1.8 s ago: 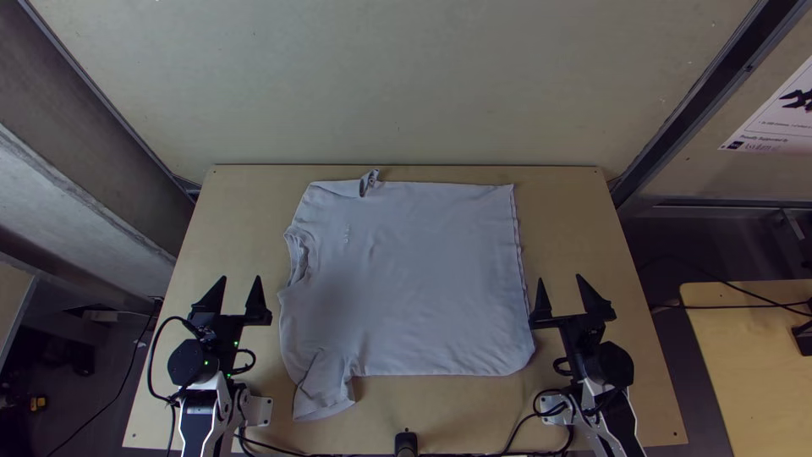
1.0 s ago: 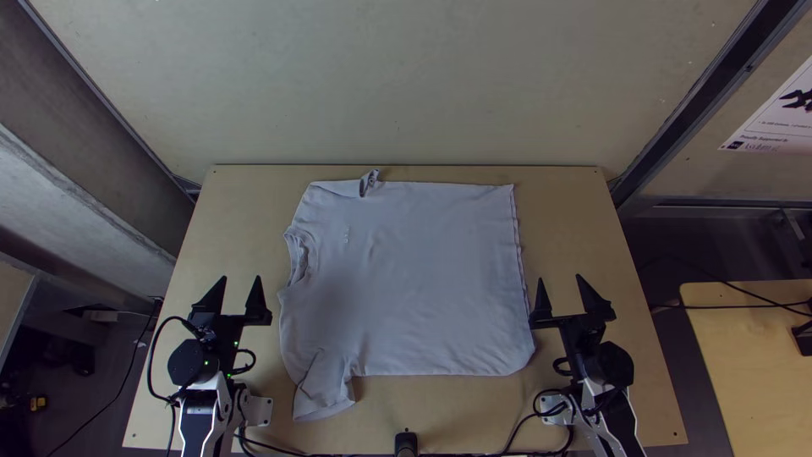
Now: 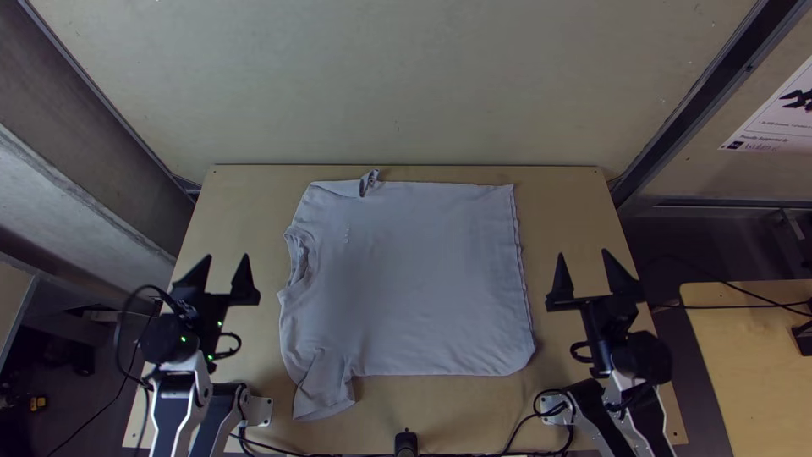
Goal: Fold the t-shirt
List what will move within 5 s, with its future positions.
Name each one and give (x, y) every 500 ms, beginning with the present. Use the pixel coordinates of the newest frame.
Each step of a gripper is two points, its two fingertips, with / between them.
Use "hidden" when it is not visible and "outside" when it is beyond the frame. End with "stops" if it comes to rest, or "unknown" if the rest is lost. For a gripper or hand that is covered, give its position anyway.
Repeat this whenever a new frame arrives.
robot's left gripper: (213, 255)/(253, 254) (213, 179)/(257, 182) (247, 149)/(288, 155) (284, 148)/(319, 155) (306, 160)/(337, 166) (316, 174)/(344, 181) (323, 177)/(350, 184) (325, 177)/(351, 185) (324, 179)/(350, 189) (322, 175)/(347, 185) (310, 159)/(338, 166)
robot's right gripper: (557, 251)/(603, 247) (558, 192)/(607, 189) (535, 153)/(580, 152) (522, 143)/(560, 147) (512, 146)/(545, 155) (509, 154)/(540, 163) (508, 156)/(538, 165) (507, 155)/(537, 166) (507, 149)/(537, 159) (505, 155)/(535, 165) (504, 161)/(533, 172)

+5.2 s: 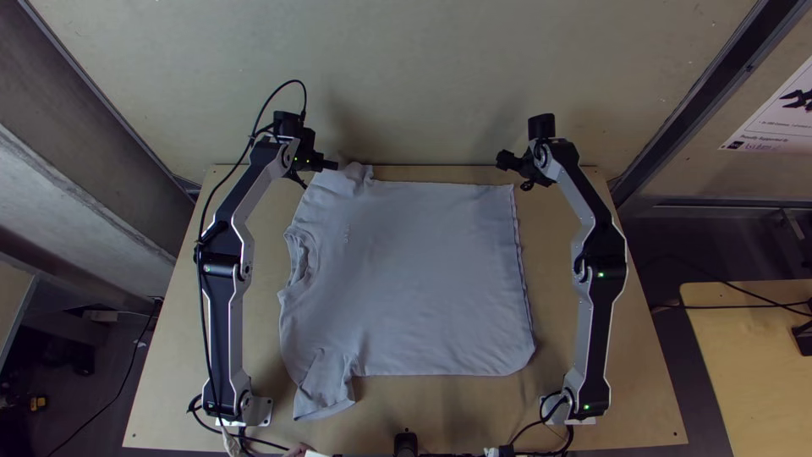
light grey t-shirt: (402, 282) (402, 282) (402, 281) (401, 281) (401, 281) (402, 281) (402, 285) (402, 294) (401, 299) stops
robot's left gripper: (306, 157)/(334, 163) (301, 156)/(330, 162) (301, 156)/(330, 162) (312, 159)/(312, 159) (298, 161)/(298, 161) (303, 166)/(303, 166) (292, 184)/(292, 184) (272, 208)/(303, 209) (283, 230)/(283, 230) (286, 259)/(286, 259) (266, 254)/(296, 255)
robot's right gripper: (503, 165)/(530, 176) (499, 175)/(526, 186) (492, 182)/(518, 192) (491, 177)/(517, 187) (491, 174)/(519, 183) (496, 164)/(526, 173) (499, 175)/(529, 182) (505, 194)/(537, 200) (509, 209)/(542, 214) (506, 230)/(538, 235) (514, 221)/(547, 227)

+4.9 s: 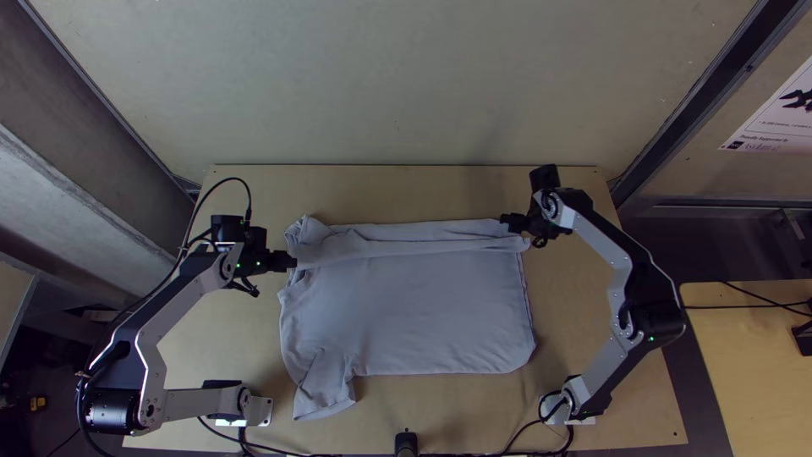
robot's left gripper: (269, 258)/(299, 260) (257, 242)/(290, 245) (262, 277)/(296, 292) (262, 351)/(297, 359) (260, 378)/(297, 380) (268, 383)/(305, 386) (269, 383)/(306, 389) stops
robot's right gripper: (508, 228)/(540, 233) (535, 212)/(572, 221) (532, 243)/(573, 244) (527, 272)/(568, 272) (524, 290)/(564, 291) (522, 294)/(562, 295) (522, 293)/(561, 295) (525, 294)/(564, 298) (521, 335)/(558, 337) (515, 355)/(551, 354) (505, 349)/(538, 347)

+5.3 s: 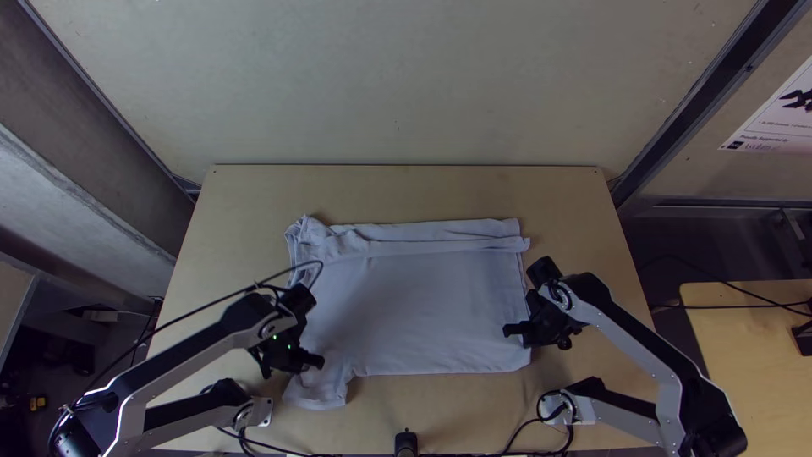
light grey t-shirt: (400, 301) (399, 289) (399, 276) (398, 264) (398, 258) stops
robot's left gripper: (278, 368)/(313, 377) (266, 329)/(302, 331) (279, 296)/(279, 296) (256, 266)/(292, 262) (279, 233)/(285, 232) (285, 225)/(291, 224) (279, 229)/(309, 223) (274, 220)/(296, 202) (264, 252)/(280, 235) (271, 262)/(285, 246) (287, 265)/(300, 251)
robot's right gripper: (507, 346)/(541, 344) (511, 336)/(546, 334) (509, 301)/(544, 301) (504, 272)/(539, 272) (499, 247)/(532, 248) (497, 233)/(528, 234) (494, 226)/(525, 228) (510, 208)/(543, 209) (515, 188)/(553, 190) (505, 200)/(543, 201) (505, 206)/(543, 205)

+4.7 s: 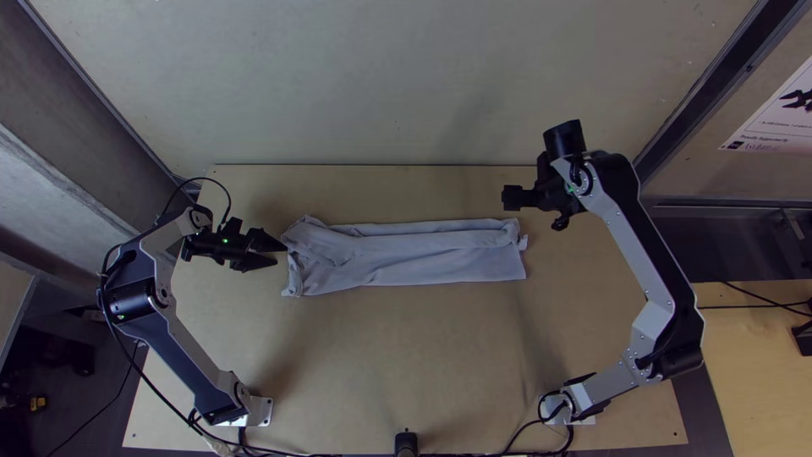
light grey t-shirt: (400, 254) (400, 254) (404, 254) (407, 254) (369, 253) (313, 252) (288, 250) (303, 248) (330, 251) (347, 251) (353, 250)
robot's left gripper: (274, 264)/(287, 249) (295, 264)/(308, 250) (317, 259)/(337, 250) (319, 261)/(346, 256) (281, 261)/(310, 253) (203, 249)/(236, 245) (185, 228)/(224, 236) (226, 218)/(264, 235) (281, 218)/(315, 236) (328, 235)/(358, 252) (400, 230)/(431, 234)
robot's right gripper: (506, 203)/(544, 203) (504, 206)/(543, 205) (504, 212)/(543, 211) (510, 225)/(549, 225) (534, 215)/(573, 221) (543, 216)/(583, 223) (545, 219)/(584, 226) (556, 220)/(596, 227) (560, 229)/(601, 236) (562, 241)/(603, 248) (554, 258)/(592, 264)

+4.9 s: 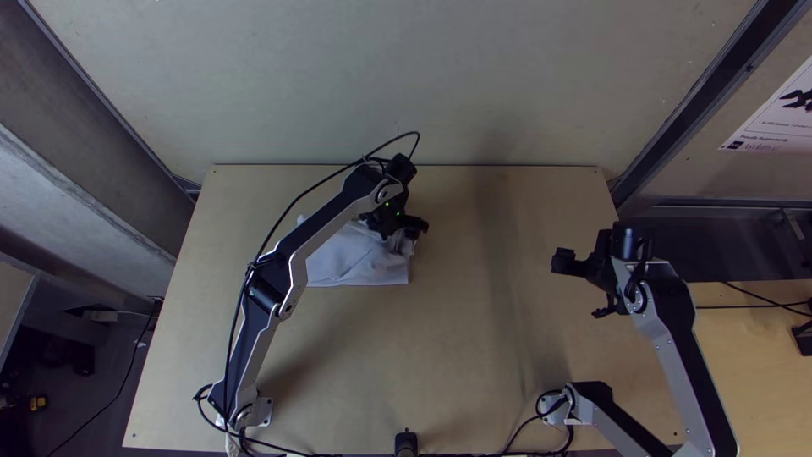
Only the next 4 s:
robot's left gripper: (385, 233)/(417, 240) (402, 233)/(434, 235) (325, 173)/(363, 177) (175, 158)/(226, 160) (156, 231)/(210, 231) (173, 269)/(223, 267) (192, 272)/(236, 268) (203, 280)/(245, 277) (203, 280)/(245, 277)
robot's right gripper: (556, 253)/(595, 260) (562, 256)/(602, 261) (598, 197)/(645, 204) (655, 171)/(716, 178) (656, 242)/(717, 245) (632, 274)/(687, 278) (582, 262)/(626, 265) (554, 274)/(593, 276) (555, 274)/(593, 276)

